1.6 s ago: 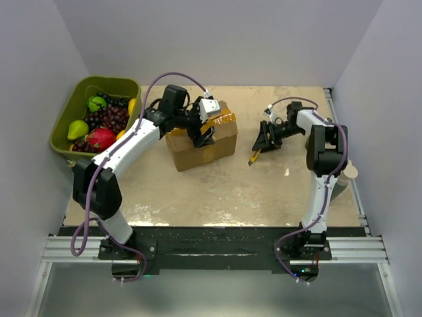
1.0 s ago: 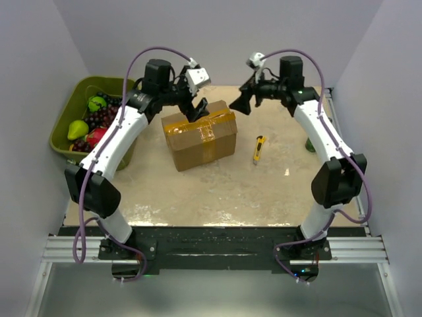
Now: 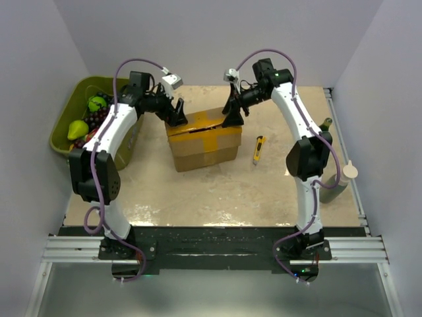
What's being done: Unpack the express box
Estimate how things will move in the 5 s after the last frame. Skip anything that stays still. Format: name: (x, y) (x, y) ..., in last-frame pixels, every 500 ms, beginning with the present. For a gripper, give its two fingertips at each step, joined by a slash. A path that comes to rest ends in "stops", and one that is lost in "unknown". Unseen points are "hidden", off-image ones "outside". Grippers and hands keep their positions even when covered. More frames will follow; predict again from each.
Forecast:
robot's left gripper: (175, 110)/(187, 121) (177, 110)/(190, 118) (179, 111)/(191, 118) (179, 113)/(191, 120) (180, 113)/(192, 120) (174, 103)/(187, 117) (172, 112)/(184, 128) (174, 114)/(185, 132) (187, 114)/(193, 133) stops
robot's right gripper: (221, 126)/(222, 114) (223, 138)/(220, 120) (218, 134)/(219, 115) (212, 152)/(211, 137) (215, 192)/(212, 171) (202, 132)/(208, 106) (203, 118)/(213, 100) (205, 145)/(214, 123) (209, 152)/(216, 127) (210, 154)/(212, 130) (217, 151)/(217, 151)

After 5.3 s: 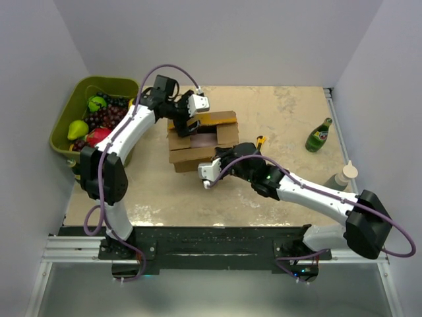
brown cardboard box: (203, 141) (205, 137) (203, 134) (205, 139) (208, 149) (210, 155) (211, 153) stops
pink oblong case: (204, 140) (206, 140) (206, 136) (209, 139) (213, 147) (216, 152) stops
red toothpaste carton: hidden hidden (207, 146) hidden hidden hidden hidden hidden hidden (225, 157) (225, 157)
robot's left gripper: (193, 113)/(197, 133) (199, 108)/(200, 109) (190, 107)/(190, 108) (194, 123)/(194, 123) (195, 127)/(195, 127) (195, 126)/(195, 126) (196, 126)/(196, 126) (195, 126)/(195, 126) (193, 123)/(195, 122) (205, 90)/(204, 121) (219, 126)/(217, 143)
robot's right gripper: (216, 149)/(216, 149) (221, 153)/(221, 152) (221, 147)/(221, 147) (244, 144)/(242, 123) (208, 89)/(211, 81) (213, 132)/(213, 132) (236, 127)/(236, 127) (239, 127)/(250, 115) (241, 131)/(241, 130) stops

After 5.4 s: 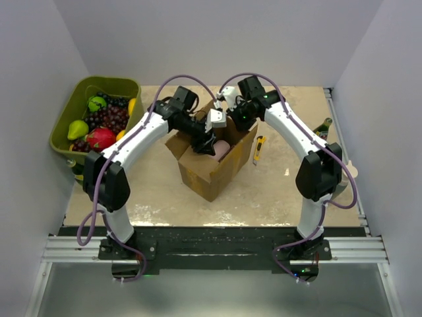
brown cardboard box: (213, 153) (212, 153) (210, 155) (214, 147) (211, 147) (195, 143) (200, 137) (211, 140) (215, 138) (237, 142) (230, 140)
yellow utility knife: (258, 150) (258, 150) (258, 150) (258, 150) (258, 150) (258, 150) (258, 150) hidden (261, 150) (268, 152) hidden
pink oblong case: (217, 152) (216, 153) (214, 154) (213, 149) (209, 149) (194, 148) (198, 143) (203, 146) (196, 150) hidden (222, 149)
red toothpaste carton: (225, 157) (224, 157) (222, 158) (219, 158) (217, 154) (206, 151) (209, 150) (215, 155) (218, 157) (233, 157) (234, 155)
robot's left gripper: (216, 142)/(216, 154) (215, 143)/(211, 156) (215, 147)/(211, 160) (208, 168)/(204, 181) (200, 177)/(200, 178) (196, 174)/(196, 174) (193, 171)/(192, 171) (192, 172)/(191, 173) (195, 170)/(194, 171) (201, 135)/(200, 148) (186, 103)/(198, 123)
robot's right gripper: (239, 128)/(239, 128) (238, 128)/(238, 128) (236, 128)/(236, 127) (236, 120)/(236, 119) (236, 124)/(237, 122) (218, 103)/(222, 95) (211, 120)/(212, 115) (224, 146)/(224, 138) (221, 137)/(218, 126) (231, 161)/(228, 152) (225, 157)/(224, 146)

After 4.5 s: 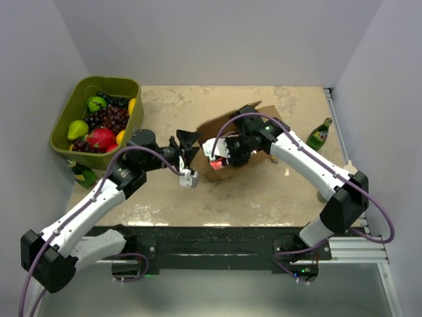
brown cardboard box: (237, 142) (230, 140) (229, 140) (232, 140) (235, 139) (235, 135) (234, 137) (226, 132) (224, 129) stops
pink oblong case: hidden (222, 149) (222, 149) hidden hidden hidden hidden (243, 110) hidden hidden (256, 181)
red toothpaste carton: (233, 157) (234, 155) (233, 154) (234, 156) (236, 159) (234, 157) (235, 156) (229, 150) (226, 146) stops
black rectangular case: hidden hidden hidden hidden hidden hidden (228, 147) (221, 142) (218, 139) stops
robot's left gripper: (201, 134)/(200, 147) (186, 103)/(198, 123) (197, 119)/(205, 132) (208, 130)/(209, 130) (210, 131)/(210, 132) (210, 129)/(210, 129) (211, 127)/(211, 128) (202, 120)/(202, 121) stops
robot's right gripper: (231, 161)/(228, 152) (225, 157)/(224, 146) (227, 152)/(227, 141) (230, 155)/(228, 143) (229, 165)/(222, 143) (221, 153)/(215, 137) (228, 144)/(226, 137) (235, 116)/(236, 106) (263, 190)/(261, 182) (257, 190)/(254, 182) (257, 185)/(253, 162)

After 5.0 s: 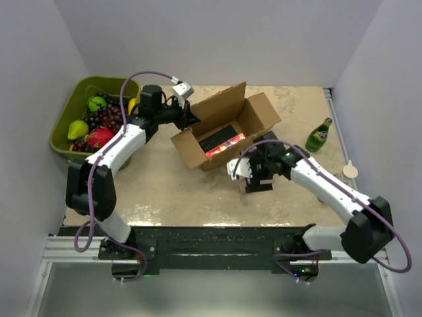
brown cardboard box: (226, 129) (228, 133) (232, 134) (237, 139) (236, 137) (236, 137) (237, 138) (229, 135) (226, 134) stops
red toothpaste carton: (226, 146) (229, 149) (230, 152) (236, 159) (237, 159) (238, 158) (243, 155) (252, 148) (261, 177) (262, 196) (260, 196)
black rectangular case: (219, 138) (221, 137) (223, 137) (226, 143) (229, 146) hidden hidden hidden hidden hidden (225, 152)
robot's left gripper: (200, 119)/(200, 120) (205, 121)/(205, 122) (208, 124)/(208, 124) (212, 129)/(212, 130) (212, 128)/(213, 128) (213, 129)/(213, 129) (212, 128)/(212, 128) (205, 122)/(205, 122) (200, 118)/(201, 118) (201, 118)/(201, 118) (204, 119)/(204, 119)
robot's right gripper: (257, 185)/(253, 162) (228, 97)/(235, 79) (235, 153)/(234, 141) (230, 158)/(226, 143) (241, 165)/(235, 153) (240, 169)/(232, 153) (243, 159)/(241, 153) (238, 128)/(238, 120) (267, 192)/(264, 186) (264, 190)/(255, 175) (229, 98)/(231, 83)

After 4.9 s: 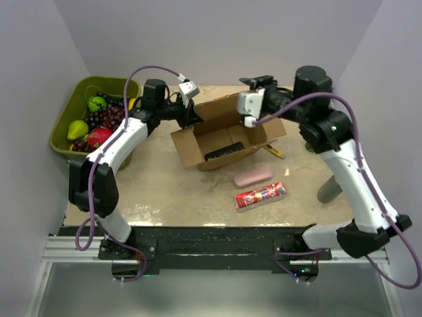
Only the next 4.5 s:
brown cardboard box: (228, 131) (231, 131) (233, 132) (233, 133) (233, 131) (232, 131) (225, 129) (209, 122) (203, 125) (201, 126)
black rectangular case: (225, 153) (226, 151) (228, 154) (229, 157) (230, 156) (235, 144) (241, 120) (235, 173) (218, 182) (212, 184)
robot's left gripper: (203, 119)/(203, 119) (207, 121)/(207, 121) (210, 124)/(210, 124) (210, 126)/(210, 126) (207, 123)/(207, 123) (209, 124)/(209, 124) (201, 116)/(202, 117) (182, 113)/(183, 113) (168, 112)/(186, 121) (159, 88)/(180, 99)
robot's right gripper: (236, 97)/(238, 81) (227, 158)/(225, 147) (225, 157)/(221, 145) (235, 159)/(226, 139) (236, 159)/(229, 147) (239, 149)/(235, 137) (242, 129)/(242, 112) (238, 183)/(234, 170) (223, 187)/(216, 167) (229, 155)/(238, 130)

